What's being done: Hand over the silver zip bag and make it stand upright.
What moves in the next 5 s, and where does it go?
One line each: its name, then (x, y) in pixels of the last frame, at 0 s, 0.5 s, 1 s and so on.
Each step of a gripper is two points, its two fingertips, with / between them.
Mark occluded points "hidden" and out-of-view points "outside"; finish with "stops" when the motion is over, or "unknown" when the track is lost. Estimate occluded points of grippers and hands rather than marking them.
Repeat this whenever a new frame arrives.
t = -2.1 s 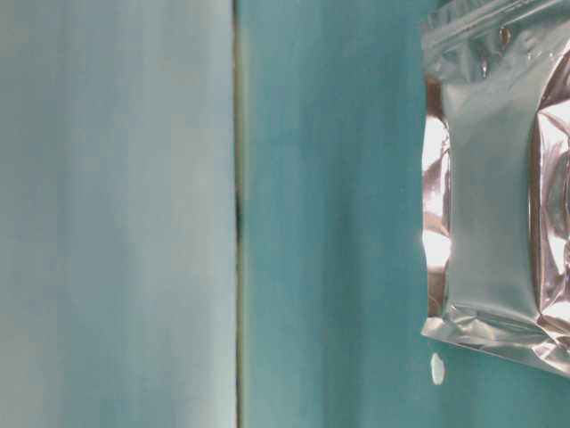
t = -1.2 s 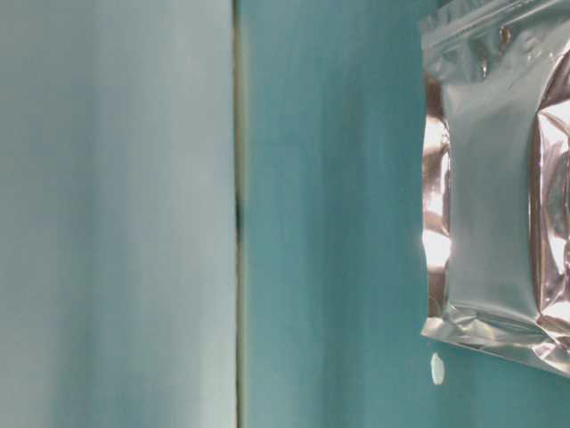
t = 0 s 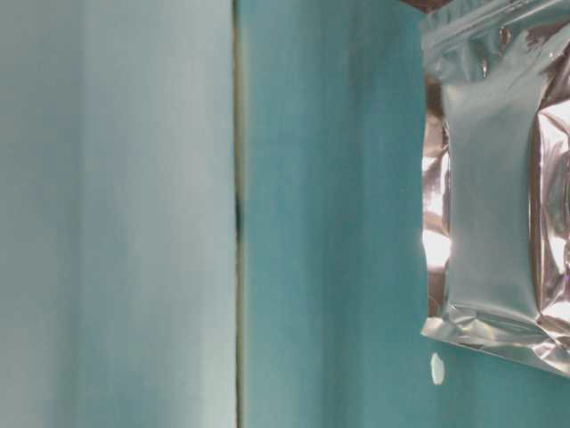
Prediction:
silver zip bag: (508, 182) (508, 182) (500, 181) (492, 180) (483, 179) (438, 150) (395, 110) (313, 69) (238, 119) (237, 164) (270, 191)
left gripper: (435, 7)/(442, 4) (457, 53)/(463, 47) (458, 63)/(463, 60) (459, 74)/(463, 74) (460, 85)/(462, 87) (368, 80)/(372, 82) (311, 61)/(314, 63) (215, 37)/(215, 40) (161, 119)/(160, 121) (170, 167)/(169, 169) (207, 194)/(205, 195)

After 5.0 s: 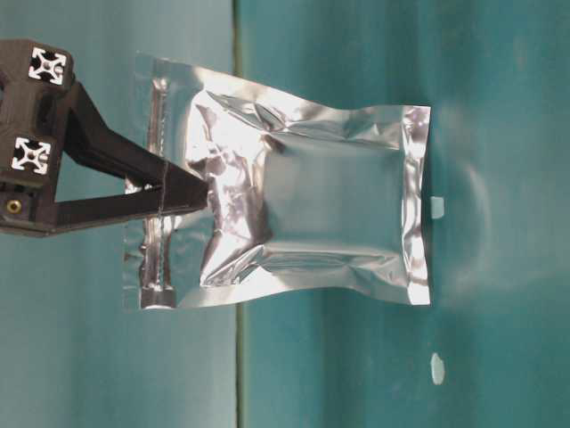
left gripper: (207, 194)/(205, 195) (215, 195)/(212, 196) (215, 196)/(212, 197) (215, 198)/(212, 198) (215, 201)/(212, 202) (215, 202)/(212, 202) (214, 202)/(211, 202) (213, 204)/(211, 204) (225, 195)/(198, 199) (130, 110)/(119, 94) outside
right gripper: outside outside outside (295, 353)/(268, 336) (360, 256)/(314, 255) (384, 207)/(340, 212) (376, 198)/(351, 203) (370, 198)/(360, 202) (372, 199)/(362, 203) stops

